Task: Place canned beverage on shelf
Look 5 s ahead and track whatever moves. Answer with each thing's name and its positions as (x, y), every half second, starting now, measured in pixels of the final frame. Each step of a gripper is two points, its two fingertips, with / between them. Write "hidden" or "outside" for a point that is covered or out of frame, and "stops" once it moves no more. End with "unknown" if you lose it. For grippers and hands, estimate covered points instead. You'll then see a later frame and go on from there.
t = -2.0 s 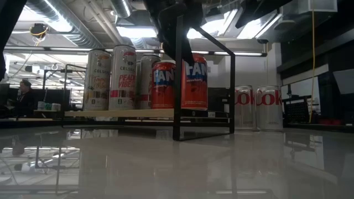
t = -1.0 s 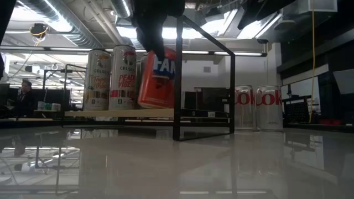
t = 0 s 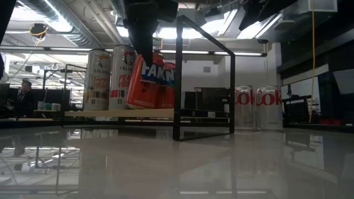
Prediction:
robot's left gripper: (147, 65)/(149, 64) (147, 65)/(150, 64) (146, 66)/(151, 65) (146, 66)/(151, 65) (146, 66)/(151, 65) (148, 66)/(153, 65) (148, 66)/(156, 65) (150, 62)/(159, 60) (147, 19)/outside outside outside

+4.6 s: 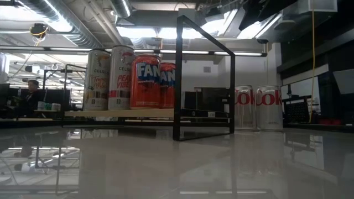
robot's left gripper: outside outside outside outside outside outside outside outside outside (55, 57)/(75, 49) (104, 72)/(121, 68)

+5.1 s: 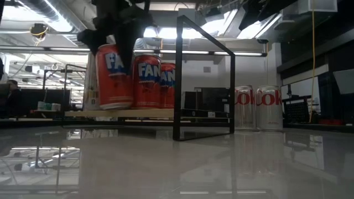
red Fanta can: (147, 82) (153, 82) (154, 82) stops
red Fanta can: (114, 77) (121, 78) (122, 78) (121, 78) (121, 78) (123, 78) (124, 78) stops
robot's left gripper: (107, 73)/(124, 68) (113, 74)/(131, 70) (113, 74)/(132, 70) (110, 74)/(128, 71) (112, 74)/(132, 70) (112, 74)/(133, 70) (116, 74)/(137, 69) (116, 74)/(137, 69) (116, 74)/(138, 70) (119, 74)/(140, 68) (120, 74)/(141, 68)

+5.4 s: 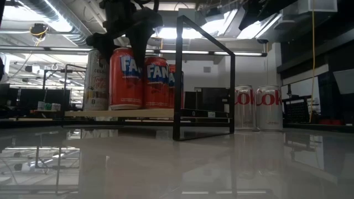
robot's left gripper: (119, 74)/(140, 68) (119, 74)/(140, 68) (119, 74)/(141, 69) (122, 74)/(144, 67) (120, 74)/(146, 67) (121, 60)/(147, 47) (123, 32)/(143, 7) outside outside outside outside
robot's right gripper: (257, 20)/(240, 29) (257, 20)/(240, 29) (257, 20)/(240, 29) (257, 20)/(240, 29) (257, 20)/(240, 29) (257, 20)/(240, 29) (257, 20)/(240, 29) (256, 20)/(239, 29) (251, 16)/(235, 26) (238, 31)/(232, 31) (244, 56)/(235, 59)

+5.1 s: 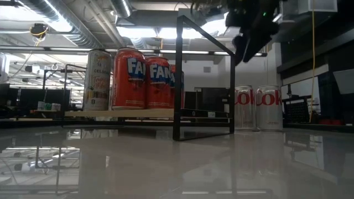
silver Diet Coke can: (243, 108) (243, 108) (243, 108) (243, 106) (232, 87) (216, 65) (208, 68) (201, 71) (201, 72) stops
robot's right gripper: (243, 63)/(234, 66) (246, 84)/(239, 89) (246, 95)/(239, 99) (244, 97)/(238, 100) (236, 76)/(230, 80) (222, 42)/(212, 48) (214, 42)/(200, 48) (211, 55)/(197, 63) (212, 55)/(197, 63) (210, 60)/(196, 68) (208, 61)/(193, 69)

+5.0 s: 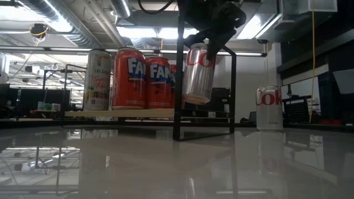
silver Diet Coke can: (199, 74) (206, 83) (206, 83) (206, 83) (206, 83) (206, 83) (206, 83) (206, 83) (201, 82) (192, 80) (183, 78)
robot's left gripper: outside outside outside (177, 2)/outside (199, 35)/(204, 17) (204, 59)/(205, 49) (207, 71)/(206, 61) (207, 72)/(207, 64) (207, 71)/(207, 65) (201, 71)/(202, 63) (187, 65)/(189, 54)
robot's right gripper: (208, 61)/(193, 69) (208, 62)/(192, 70) (209, 39)/(193, 49) outside/(218, 10) (254, 2)/(241, 16) (254, 18)/(244, 32) stops

